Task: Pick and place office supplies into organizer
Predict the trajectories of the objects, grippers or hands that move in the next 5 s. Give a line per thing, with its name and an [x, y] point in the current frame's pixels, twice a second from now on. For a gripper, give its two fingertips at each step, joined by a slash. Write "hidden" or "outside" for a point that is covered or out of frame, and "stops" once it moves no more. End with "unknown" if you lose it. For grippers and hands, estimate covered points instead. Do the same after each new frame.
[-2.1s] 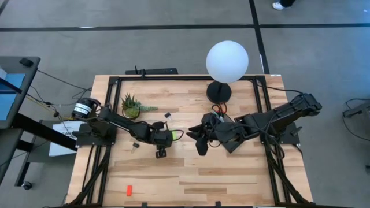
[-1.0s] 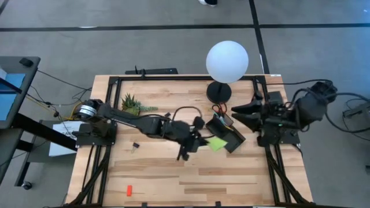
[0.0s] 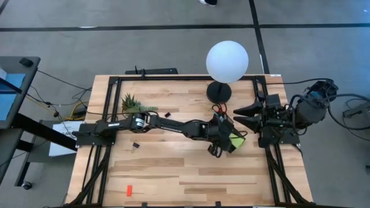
robot's left gripper: [230, 140]/[230, 140] [226, 140]/[225, 141] [227, 138]/[224, 142] [227, 136]/[225, 141] [182, 111]/[184, 116] [162, 114]/[161, 119] [154, 115]/[151, 119] [168, 112]/[165, 116] stops
robot's right gripper: [233, 118]/[233, 112] [233, 119]/[233, 113] [233, 122]/[233, 116] [233, 123]/[233, 118] [236, 120]/[236, 114] [237, 128]/[237, 122] [235, 117]/[236, 112] [232, 104]/[234, 100] [226, 109]/[228, 104] stops

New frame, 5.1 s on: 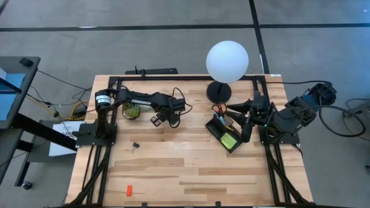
robot's left gripper: [168, 114]/[165, 117] [188, 120]/[187, 124] [210, 117]/[211, 122] [213, 120]/[215, 124] [213, 122]/[215, 126] [210, 120]/[213, 125] [212, 121]/[215, 127] [187, 115]/[190, 120] [152, 106]/[155, 110] [132, 136]/[136, 139] [129, 140]/[134, 144]
robot's right gripper: [225, 112]/[227, 107] [225, 111]/[227, 106] [225, 113]/[227, 108] [230, 120]/[231, 115] [231, 121]/[232, 115] [231, 121]/[232, 116] [231, 121]/[232, 116] [229, 119]/[230, 114] [217, 122]/[218, 117] [211, 110]/[213, 106] [207, 112]/[209, 108]

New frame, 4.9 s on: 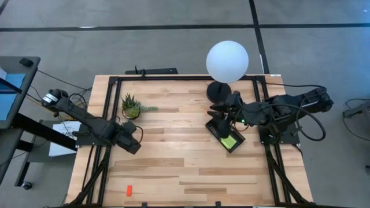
robot's left gripper: [129, 139]/[134, 143] [131, 140]/[136, 144] [134, 139]/[140, 143] [133, 142]/[139, 146] [137, 144]/[143, 148] [137, 144]/[143, 149] [136, 145]/[142, 149] [141, 146]/[145, 149] [187, 120]/[189, 122] [225, 127]/[227, 132] [225, 130]/[227, 134]
robot's right gripper: [207, 112]/[210, 108] [206, 113]/[209, 109] [206, 113]/[208, 109] [206, 113]/[208, 109] [206, 113]/[208, 109] [206, 113]/[208, 109] [206, 113]/[208, 109] [206, 113]/[208, 109] [205, 112]/[207, 108] [203, 110]/[205, 106] [209, 120]/[210, 115]

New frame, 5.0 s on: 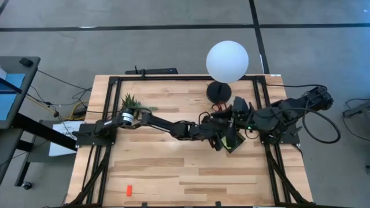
robot's left gripper: [225, 130]/[227, 134] [216, 125]/[219, 130] [213, 124]/[217, 131] [195, 129]/[198, 136] [147, 148]/[151, 155] [133, 185]/[138, 191] [119, 190]/[125, 195] [124, 189]/[130, 194] [128, 188]/[133, 193] [127, 191]/[132, 196] [125, 192]/[127, 198]
robot's right gripper: [209, 120]/[210, 115] [209, 120]/[211, 115] [208, 114]/[210, 109] [211, 114]/[212, 109] [210, 120]/[211, 115] [205, 110]/[207, 106] [202, 119]/[203, 114] stops

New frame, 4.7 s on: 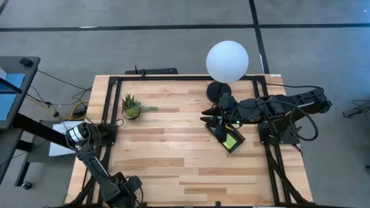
robot's left gripper: [127, 191]/[131, 197] [121, 194]/[122, 200] [123, 194]/[123, 195] [136, 192]/[136, 192] [156, 172]/[156, 172] [139, 142]/[139, 142] [126, 177]/[126, 177] [130, 187]/[129, 194] [135, 185]/[135, 191] [134, 182]/[134, 187] [135, 182]/[135, 183]
robot's right gripper: [200, 119]/[202, 114] [200, 118]/[201, 113] [200, 118]/[201, 113] [200, 118]/[201, 113] [200, 118]/[201, 113] [190, 141]/[190, 136] [161, 154]/[159, 150] [161, 151]/[157, 146] [161, 152]/[158, 148] [160, 153]/[157, 149] [163, 151]/[159, 147]

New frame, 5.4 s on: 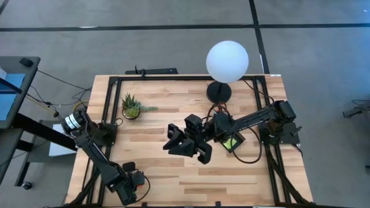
orange eraser: [139, 184] [158, 171] [159, 169] [160, 167] [160, 166] [160, 166] [160, 166] [161, 166] [163, 165] hidden hidden
robot's left gripper: [139, 182]/[139, 183] [156, 168]/[157, 170] [186, 142]/[186, 142] [162, 158]/[162, 158] [152, 166]/[152, 167] [154, 163]/[151, 170] [162, 162]/[157, 167] [162, 165]/[157, 169] [164, 162]/[159, 167] [166, 163]/[166, 163] [203, 126]/[203, 126]
robot's right gripper: [169, 152]/[164, 149] [178, 153]/[172, 150] [221, 166]/[211, 163] [228, 169]/[218, 167] [204, 164]/[196, 162] [169, 153]/[166, 151] [176, 156]/[171, 153] [175, 155]/[170, 152] [175, 156]/[171, 153] [175, 156]/[171, 153] [178, 153]/[173, 150]

